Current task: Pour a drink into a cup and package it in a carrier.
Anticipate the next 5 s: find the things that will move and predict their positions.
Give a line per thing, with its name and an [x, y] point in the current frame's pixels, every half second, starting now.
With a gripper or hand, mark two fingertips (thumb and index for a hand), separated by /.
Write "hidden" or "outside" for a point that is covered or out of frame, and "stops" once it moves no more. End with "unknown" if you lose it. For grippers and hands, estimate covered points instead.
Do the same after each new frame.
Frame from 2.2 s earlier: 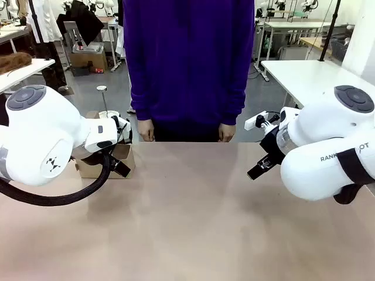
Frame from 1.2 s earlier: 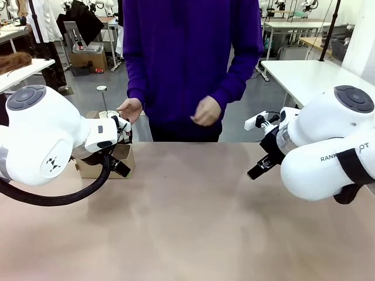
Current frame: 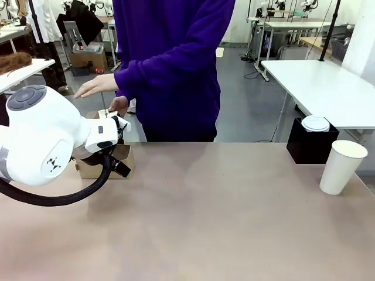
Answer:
glass French press: [111, 128] [111, 128] [111, 128] [111, 128] [111, 128] [111, 128] [110, 117] [115, 104] [125, 95] [135, 87] [148, 82]
tall white paper cup: [342, 167] [342, 167] [342, 167] [342, 167] [342, 167] [342, 167] [341, 167] [338, 165] [334, 164] [330, 163] [319, 157]
hand on the left: [109, 109]/[116, 117] [109, 109]/[116, 117] [109, 109]/[116, 117] [109, 110]/[116, 118] [110, 111]/[116, 118] [110, 111]/[116, 118] [105, 99]/[111, 107] [108, 85]/[112, 95] [117, 75]/[121, 85] [126, 65]/[129, 75] [138, 61]/[139, 71]
hand on the right: [82, 97]/[74, 97] [83, 102]/[76, 102] [85, 107]/[78, 108] [88, 112]/[80, 113] [91, 116]/[82, 116] [97, 116]/[83, 116] [101, 99]/[86, 99] [109, 82]/[97, 81] [122, 71]/[110, 69] [134, 61]/[123, 57] [149, 55]/[139, 50]
robot's right gripper: outside outside outside outside outside [359, 160]/[362, 174] [350, 160]/[352, 174] [343, 160]/[344, 172] [331, 159]/[333, 172] [322, 156]/[325, 167] [319, 158]/[322, 168]

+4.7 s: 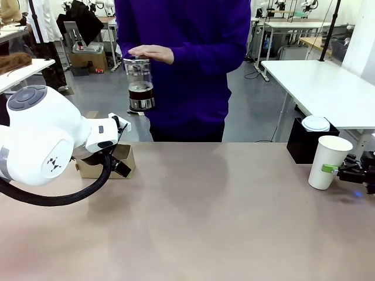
glass French press: [139, 84] [153, 81] [166, 78] [179, 78] [199, 87] [215, 96] [221, 102] [221, 103] [222, 103] [224, 102] [226, 101]
tall white paper cup: [329, 162] [312, 153] [296, 144] [261, 136] [243, 134] stops
hand on the left: [130, 61]/[132, 71] [143, 61]/[144, 71] [156, 60]/[155, 71] [169, 57]/[167, 69] [189, 65]/[187, 77] [209, 75]/[206, 84] [224, 81]/[219, 88] [229, 80]/[224, 89] [232, 77]/[228, 89] [235, 76]/[231, 88] [237, 75]/[234, 87]
hand on the right: [139, 57]/[128, 52] [155, 53]/[146, 48] [172, 50]/[163, 44] [186, 49]/[177, 44] [198, 55]/[204, 57] [213, 64]/[228, 70] [222, 73]/[241, 83] [227, 78]/[246, 90] [231, 81]/[248, 96] [233, 81]/[250, 96] [236, 82]/[251, 97]
robot's right gripper: [319, 157]/[321, 166] [319, 158]/[322, 168] [312, 142]/[311, 151] [255, 132]/[248, 139] [239, 131]/[231, 137] stops

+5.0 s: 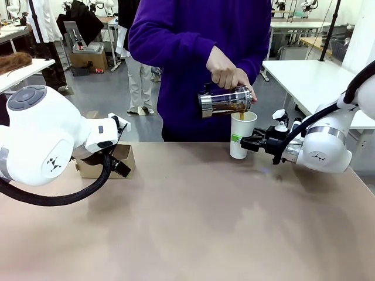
glass French press: [226, 101] [221, 103] [220, 108] [157, 118] [116, 126] [108, 129] stops
white plastic lid: hidden hidden hidden hidden hidden hidden hidden [315, 119] [291, 95] [246, 114] [246, 116]
hand on the left: [237, 75]/[234, 87] [231, 74]/[226, 89] [208, 88]/[206, 98] [153, 99]/[154, 108] [116, 107]/[120, 115] [114, 113]/[120, 120] [147, 129]/[147, 134] [194, 132]/[195, 138] [225, 126]/[227, 145] [232, 122]/[232, 148] [233, 122]/[232, 146]
hand on the right: [236, 82]/[251, 97] [229, 79]/[248, 92] [207, 76]/[224, 81] [153, 93]/[153, 94] [123, 104]/[115, 104] [149, 107]/[148, 109] [251, 102]/[259, 105] [299, 109]/[311, 113] [281, 88]/[292, 95] [239, 105]/[241, 118] [234, 111]/[238, 121]

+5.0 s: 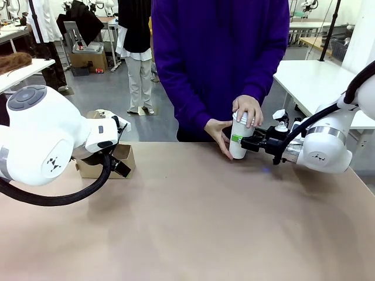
glass French press: [108, 129] [108, 129] [108, 129] [108, 129] [108, 129] [108, 129] [108, 129] [108, 129] [108, 129] [120, 128] [174, 119]
tall white paper cup: [243, 135] [244, 135] [244, 135] [243, 135] [243, 135] [243, 136] [243, 137] [243, 137] [243, 137] [254, 112] [264, 83]
white plastic lid: [246, 116] [248, 117] [248, 117] [248, 117] [247, 117] [247, 118] [246, 118] [246, 119] [246, 119] [258, 91] [269, 55]
hand on the left: [233, 122]/[232, 146] [234, 127]/[233, 147] [234, 128]/[233, 147] [234, 128]/[233, 146] [227, 129]/[226, 145] [209, 131]/[209, 143] [191, 133]/[191, 140] [160, 128]/[162, 133] [109, 112]/[115, 119] [119, 106]/[120, 113] [168, 96]/[165, 107]
hand on the right: [234, 111]/[238, 121] [237, 111]/[242, 120] [235, 112]/[242, 121] [234, 112]/[242, 122] [235, 113]/[244, 123] [240, 113]/[247, 124] [244, 114]/[251, 125] [244, 118]/[250, 128] [235, 127]/[239, 134] [239, 131]/[239, 137] [244, 127]/[242, 132]
robot's right gripper: [240, 131]/[232, 137] [241, 131]/[233, 137] [240, 131]/[233, 137] [240, 131]/[232, 137] [240, 132]/[232, 138] [240, 132]/[233, 138] [240, 132]/[232, 138] [240, 132]/[232, 138] [240, 132]/[232, 138] [248, 113]/[240, 120] [257, 80]/[252, 85]

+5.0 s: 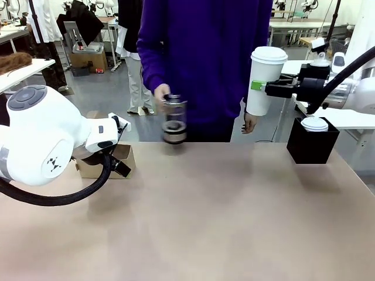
glass French press: [174, 119] [247, 109] [275, 88] [294, 78] [313, 67] [329, 60] [328, 62] stops
brown cardboard cup carrier: [105, 154] [105, 154] [105, 154] [105, 154] [105, 154] [105, 154] [105, 154] [105, 154] [105, 154] [107, 151] [124, 143]
white lidded paper cup: hidden hidden hidden hidden [87, 148] [87, 148] [87, 148] [87, 148] [87, 148] [89, 145] [104, 136]
hand on the left: [168, 96]/[165, 107] [240, 97]/[238, 104] [260, 77]/[259, 86] [281, 65]/[280, 73] [303, 52]/[300, 60] [321, 46]/[319, 53] [321, 51]/[320, 58] [320, 53]/[318, 60] [320, 54]/[317, 61] [307, 66]/[304, 72] outside
robot's left gripper: [128, 175]/[108, 162] [128, 175]/[108, 162] [128, 175]/[108, 162] [126, 172]/[106, 159] [107, 138]/[80, 131] [107, 116]/[79, 113] [106, 121]/[94, 120] [102, 122]/[98, 121] [101, 122]/[100, 122] [102, 122]/[101, 122] [116, 104]/[116, 104]

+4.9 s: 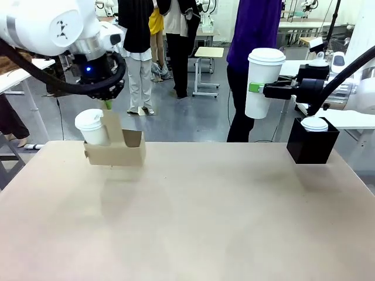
tall white paper cup: [262, 85] [262, 85] [262, 85] [262, 85] [262, 85] [259, 91] [244, 117] [241, 126] [233, 130] [220, 143] [211, 157]
white plastic lid: [267, 56] [267, 56] [267, 56] [267, 56] [267, 56] [263, 63] [246, 91] [243, 100] [235, 105] [222, 117] [214, 132]
brown cardboard cup carrier: [115, 140] [158, 155] [181, 181] [185, 187] [189, 192] stops
white lidded paper cup: [96, 133] [139, 148] [162, 176] [167, 182] [171, 187] stops
hand on the left: outside [226, 80]/[223, 83] outside outside outside outside [158, 110]/[155, 114] [156, 114]/[154, 117] [166, 120]/[163, 123] [163, 132]/[161, 135] [156, 141]/[153, 146]
hand on the right: outside outside outside outside [229, 91]/[228, 94] [226, 99]/[226, 102] [223, 102]/[224, 105] [222, 107]/[223, 110] [233, 113]/[234, 118] [235, 121]/[237, 127] [232, 127]/[233, 133]
robot's left gripper: [110, 107]/[109, 107] [155, 116]/[154, 116] [183, 145]/[182, 145] [192, 156]/[191, 156] [197, 156]/[188, 156] [205, 148]/[177, 148] [176, 129]/[147, 125] [118, 131]/[102, 120] [116, 133]/[101, 123] [106, 146]/[98, 134] [98, 152]/[97, 139]
robot's right gripper: [255, 81]/[250, 86] [255, 81]/[250, 86] [255, 81]/[250, 86] [255, 81]/[250, 86] [255, 81]/[250, 86] [253, 87]/[248, 92] [232, 116]/[236, 123] [228, 124]/[237, 133] [221, 127]/[231, 137] [199, 140]/[211, 151] [197, 154]/[210, 166]

